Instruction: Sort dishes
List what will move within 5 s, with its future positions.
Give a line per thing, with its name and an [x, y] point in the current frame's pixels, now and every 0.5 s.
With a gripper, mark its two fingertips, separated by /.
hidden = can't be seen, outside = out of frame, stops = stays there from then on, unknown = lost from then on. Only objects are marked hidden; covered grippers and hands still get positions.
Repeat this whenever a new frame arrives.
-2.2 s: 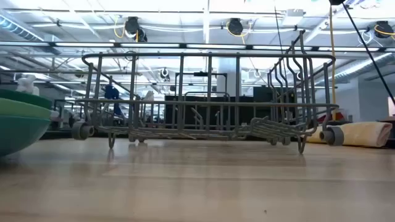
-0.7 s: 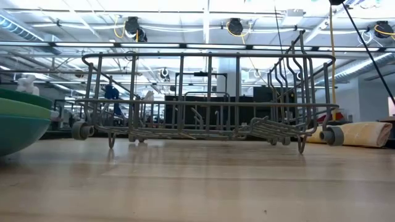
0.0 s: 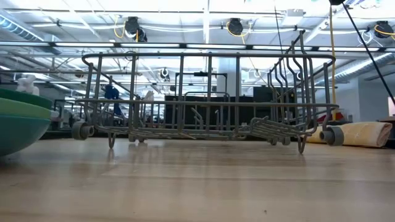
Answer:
dark green plate: [15, 108] [15, 108] [15, 108] [15, 108] [15, 108] [15, 108] [15, 108] [15, 108] [19, 109] [22, 109] [18, 91]
light green plate: [15, 118] [15, 118] [15, 118] [15, 118] [15, 118] [15, 118] [15, 118] [15, 118] [19, 118] [22, 117] [18, 107]
robot's left gripper: outside outside [119, 22]/[119, 22] [116, 35]/[116, 35] [117, 39]/[117, 39] [110, 46]/[107, 42] [97, 34]/[82, 16] [26, 85]/[3, 75] [9, 123]/outside [8, 132]/outside [9, 85]/[9, 85]
robot's right gripper: outside outside [293, 7]/[293, 7] [290, 37]/[290, 37] [293, 47]/[293, 47] [297, 48]/[297, 48] [295, 40]/[295, 40] [295, 40]/[295, 40] [295, 38]/[295, 38] stops

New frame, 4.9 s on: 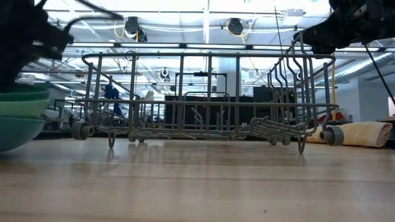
dark green plate: [15, 101] [30, 54] [21, 28] [9, 3] hidden hidden [162, 30] [165, 34] [157, 43] [149, 52] [149, 54]
light green plate: [15, 114] [30, 79] [22, 122] stops
robot's left gripper: outside [37, 40]/[37, 39] [38, 33]/[38, 33] outside outside [175, 7]/[175, 7] [169, 19]/[169, 19] [173, 26]/[173, 26] [183, 48]/[181, 48] [181, 51]/[178, 51] [170, 34]/[169, 34]
robot's right gripper: [293, 38]/[292, 38] [293, 37]/[292, 38] [293, 37]/[292, 37] [293, 37]/[292, 37] [292, 17]/[291, 18] outside [211, 6]/[211, 7] [183, 25]/[183, 26] [175, 36]/[176, 36] stops

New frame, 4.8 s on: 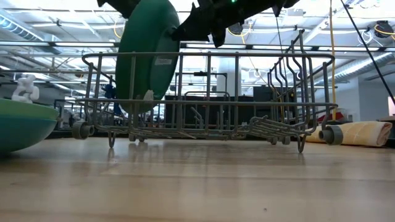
dark green plate: [148, 54] [151, 54] [146, 55] [144, 55] [144, 55] [144, 55] [149, 54] [147, 57] [142, 65] [141, 71] [141, 72]
robot's left gripper: [178, 42]/[176, 43] [163, 19]/[162, 18] [158, 27]/[156, 25] [146, 10]/[145, 1] [142, 12]/outside [154, 26]/[155, 5] [155, 27]/[155, 26] [147, 13]/[147, 13] [137, 35]/[138, 35] [133, 50]/[135, 45] [131, 46]/[136, 34]

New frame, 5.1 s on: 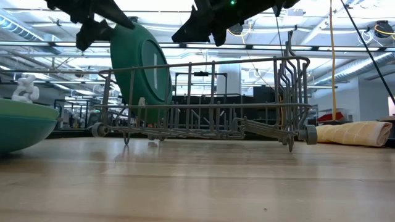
dark green plate: [141, 72] [143, 72] [143, 72] [144, 73] [145, 75] [146, 78] [146, 77] [152, 68] [156, 72] [158, 84] [155, 85]
gray wire dish rack: [206, 100] [206, 100] [206, 100] [196, 100] [201, 101] [216, 102] [222, 102] [231, 103] stops
robot's left gripper: [130, 41]/[135, 28] [127, 16]/[132, 3] [140, 35]/[145, 24] [144, 44]/[144, 43] [141, 60]/[142, 59] [137, 67]/[138, 66] [140, 57]/[141, 55] [147, 38]/[147, 37] [151, 49]/[151, 48] [154, 64]/[157, 58] [146, 59]/[151, 43]

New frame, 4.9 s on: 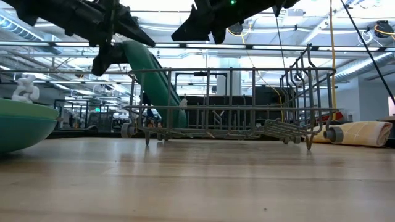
light green plate: [22, 120] [22, 120] [22, 120] [22, 120] [22, 120] [22, 120] [24, 122] [36, 115] [62, 86] [94, 55] [127, 25]
teal plate: [22, 133] [22, 133] [22, 133] [22, 133] [22, 133] [22, 133] [24, 133] [34, 135] [44, 136] stops
robot's left gripper: [149, 62]/[155, 46] [132, 44]/[135, 26] [117, 27]/[116, 8] outside [10, 67]/outside [60, 105]/[36, 100] [62, 136]/[40, 139] [60, 120]/[58, 120] [76, 65]/[76, 65] [93, 2]/[93, 2] outside
robot's right gripper: [174, 38]/[174, 38] [174, 40]/[174, 40] [174, 40]/[174, 40] [167, 27]/[167, 28] [163, 14]/[163, 15] [163, 13]/[163, 15] [163, 13]/[163, 15] [163, 13]/[163, 15] [162, 12]/[163, 15] [161, 8]/[162, 11] outside/[162, 1]

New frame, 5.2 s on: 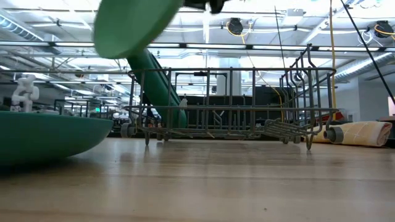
light green plate: [139, 12] [164, 7] [168, 7] [188, 15] [186, 16] [184, 17] [193, 20] [203, 22] [220, 23] [211, 27] [204, 30]
robot's left gripper: outside outside outside outside [223, 15]/[225, 14] [223, 15]/[226, 13] [224, 17]/[227, 14] [245, 17]/[250, 13] [261, 10]/[266, 4] [257, 21]/[262, 14] [232, 26]/[240, 17]
robot's right gripper: [168, 0]/[170, 1] outside outside [213, 11]/[215, 11] [209, 19]/[212, 19] [208, 17]/[210, 17] [212, 18]/[213, 17] [227, 23]/[229, 22] [242, 21]/[243, 21] [240, 22]/[242, 22] [227, 29]/[228, 29]

